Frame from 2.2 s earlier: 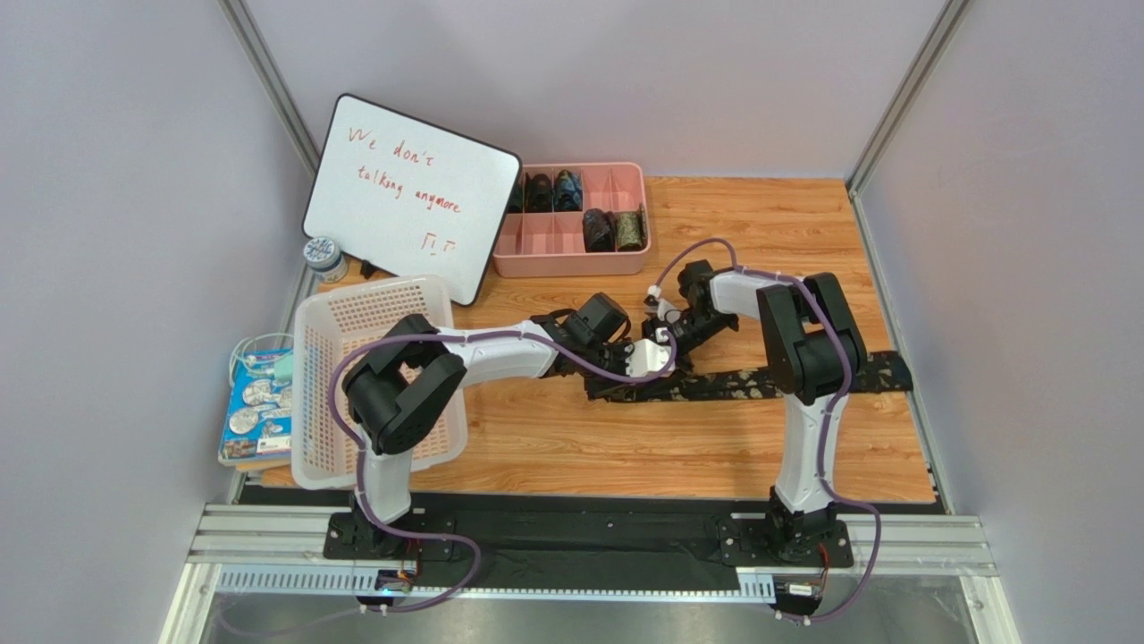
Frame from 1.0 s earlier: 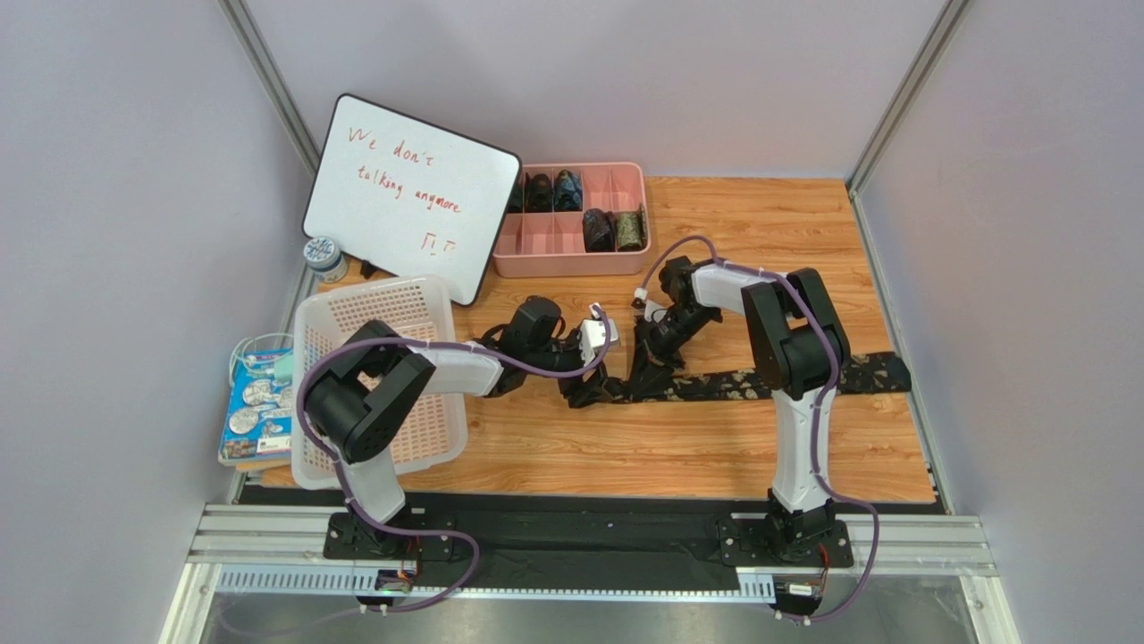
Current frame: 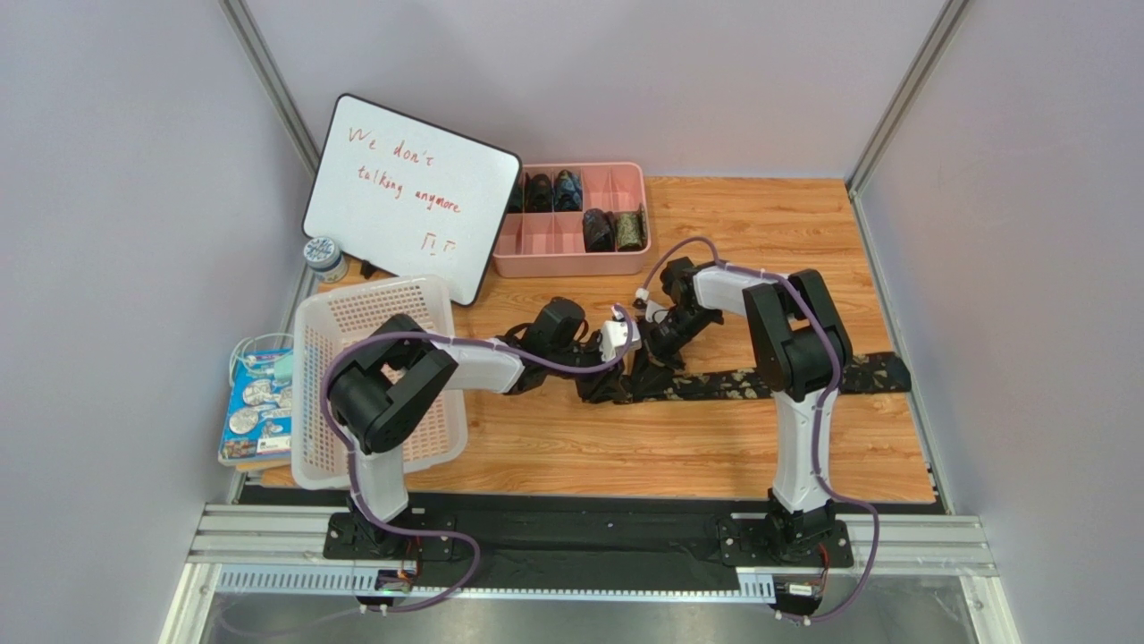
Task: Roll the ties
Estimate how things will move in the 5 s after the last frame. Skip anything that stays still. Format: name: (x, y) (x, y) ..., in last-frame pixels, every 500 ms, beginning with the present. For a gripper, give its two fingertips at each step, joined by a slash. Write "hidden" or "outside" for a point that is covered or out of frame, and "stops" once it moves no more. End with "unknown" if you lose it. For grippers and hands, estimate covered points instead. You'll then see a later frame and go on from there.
robot's left gripper: (626, 385)/(629, 397) (631, 386)/(635, 398) (633, 386)/(635, 399) (638, 384)/(639, 396) (638, 382)/(639, 395) (632, 378)/(634, 399) (618, 369)/(624, 406) (643, 369)/(646, 391) (639, 378)/(640, 386) (635, 381)/(635, 389) (630, 383)/(631, 391)
robot's right gripper: (630, 396)/(630, 396) (630, 395)/(630, 395) (636, 388)/(641, 391) (644, 371)/(656, 378) (640, 379)/(650, 386) (647, 385)/(647, 385) (652, 383)/(652, 383) (650, 379)/(650, 379) (657, 365)/(666, 372) (640, 369)/(652, 376) (636, 374)/(638, 375)

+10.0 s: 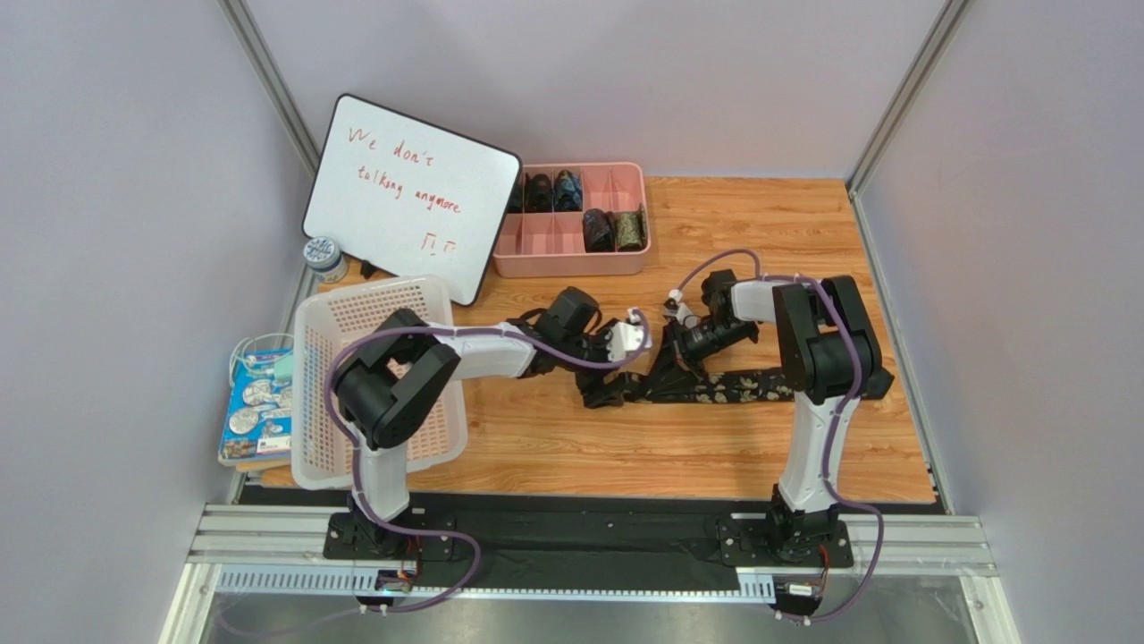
dark floral tie: (754, 385) (753, 385) (753, 385) (751, 385) (752, 386) (750, 387) (746, 390) (744, 394) (743, 394) stops
robot's left gripper: (618, 370)/(624, 404) (635, 377)/(638, 397) (634, 383)/(634, 390) (631, 378)/(633, 398) (635, 371)/(641, 405) (642, 381)/(642, 392) (638, 382)/(639, 395) (621, 367)/(629, 401) (646, 382)/(648, 397) (636, 384)/(637, 399) (628, 373)/(632, 406)

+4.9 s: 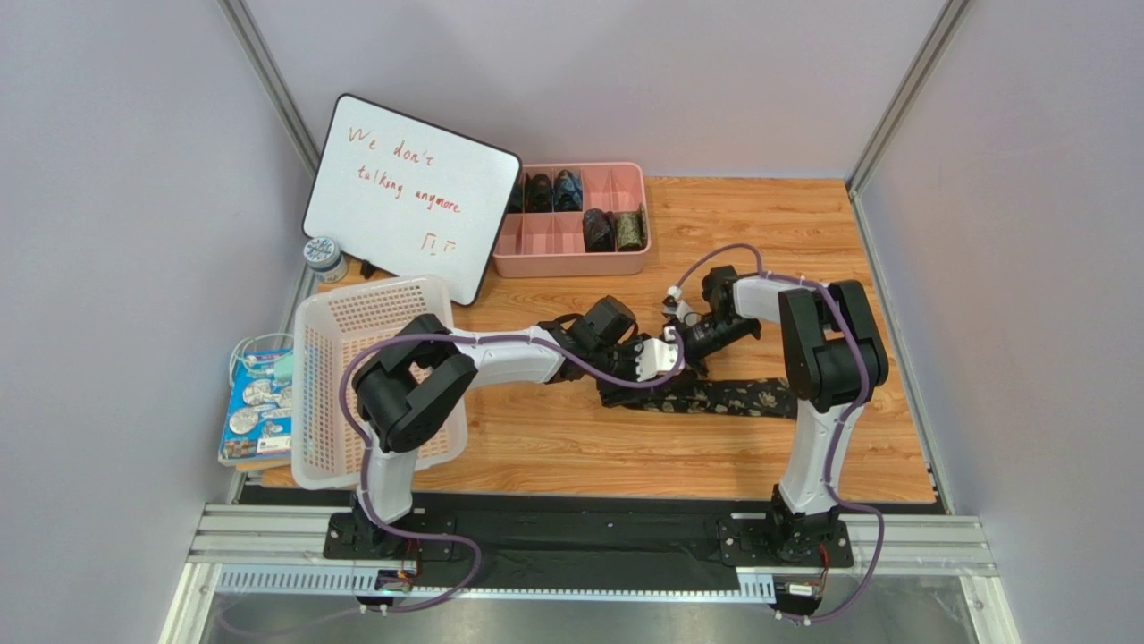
dark floral tie: (735, 397) (734, 403) (732, 396) (727, 395) (726, 401) (722, 396) (719, 394) (714, 395) stops
robot's left gripper: (633, 375)/(636, 403) (634, 371)/(639, 405) (638, 383)/(639, 397) (639, 383)/(640, 401) (622, 373)/(627, 406) (644, 382)/(646, 403) (644, 388)/(644, 403) (644, 388)/(644, 404) (627, 378)/(631, 415) (622, 347)/(634, 391) (636, 371)/(645, 411)

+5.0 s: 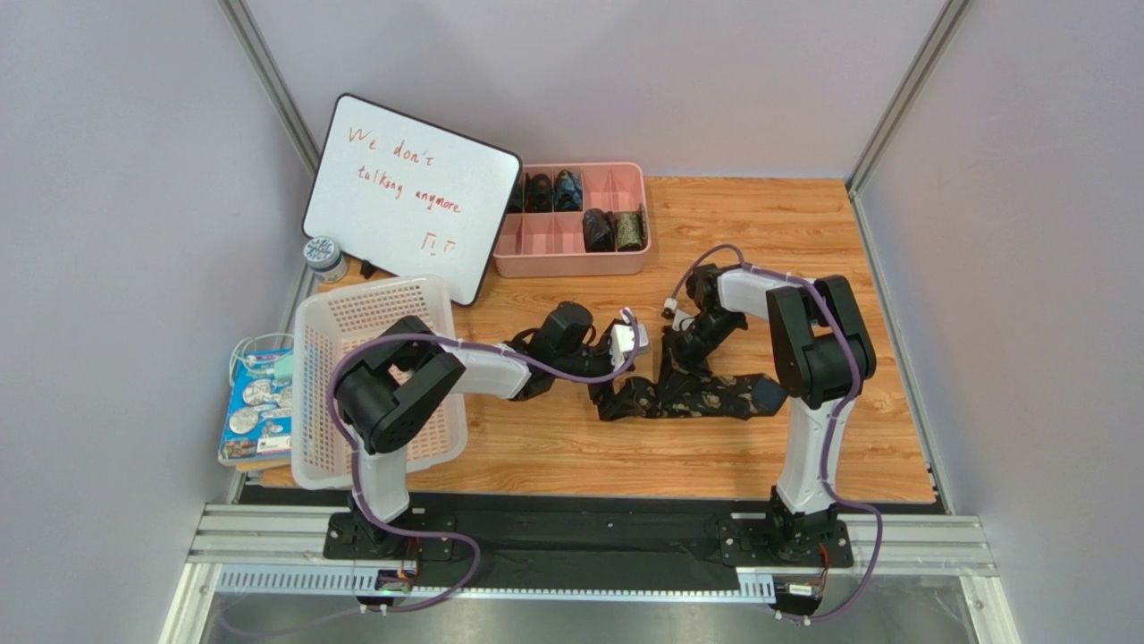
dark floral tie: (706, 395) (704, 395) (704, 395) (706, 399) (708, 401) (708, 404) (702, 401) (688, 379) stops
robot's left gripper: (636, 371)/(645, 411) (646, 388)/(652, 409) (649, 388)/(655, 408) (651, 391)/(653, 412) (650, 392)/(652, 412) (649, 392)/(651, 411) (642, 391)/(644, 409) (625, 377)/(632, 394) stops
robot's right gripper: (658, 404)/(658, 404) (654, 403)/(654, 403) (654, 403)/(654, 403) (652, 400)/(659, 403) (661, 383)/(674, 388) (654, 383)/(665, 391) (651, 389)/(651, 389) (637, 372)/(638, 372) (641, 368)/(651, 373) (640, 366)/(649, 372) (635, 375)/(641, 380)

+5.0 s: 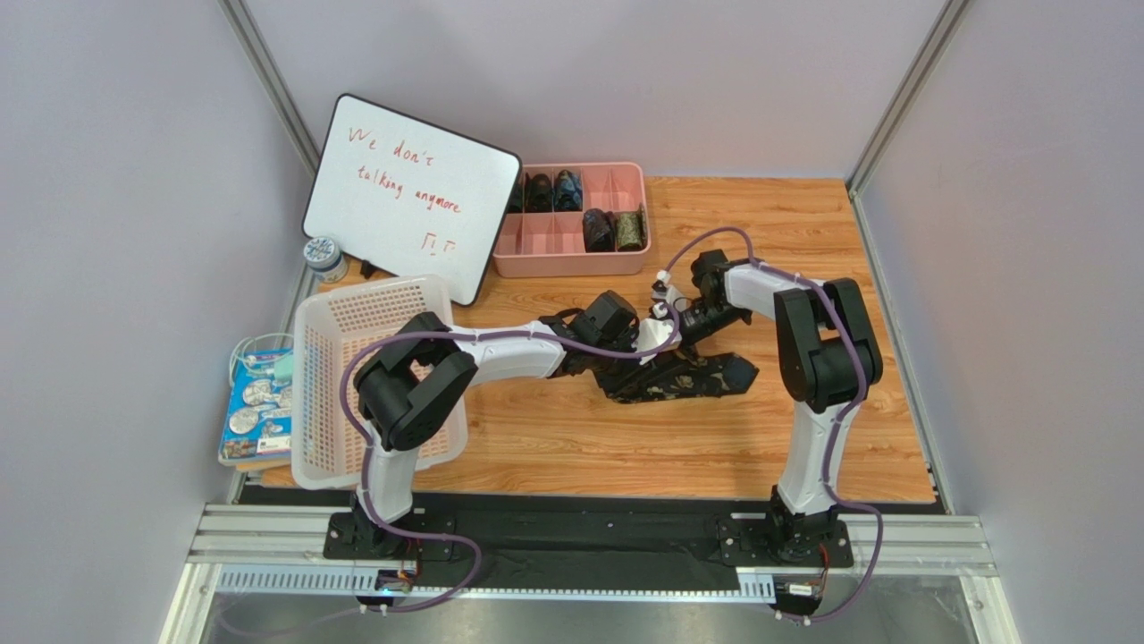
robot's left gripper: (626, 378)/(633, 394) (624, 373)/(634, 397) (620, 381)/(629, 411) (645, 358)/(651, 397) (652, 385)/(652, 397) stops
robot's right gripper: (635, 375)/(641, 380) (647, 382)/(647, 382) (663, 390)/(663, 390) (660, 392)/(660, 392) (651, 399)/(651, 399) (661, 377)/(672, 384) (651, 382)/(658, 387) (655, 389)/(655, 389) (668, 395)/(668, 395) (655, 374)/(669, 382) (639, 386)/(650, 398)

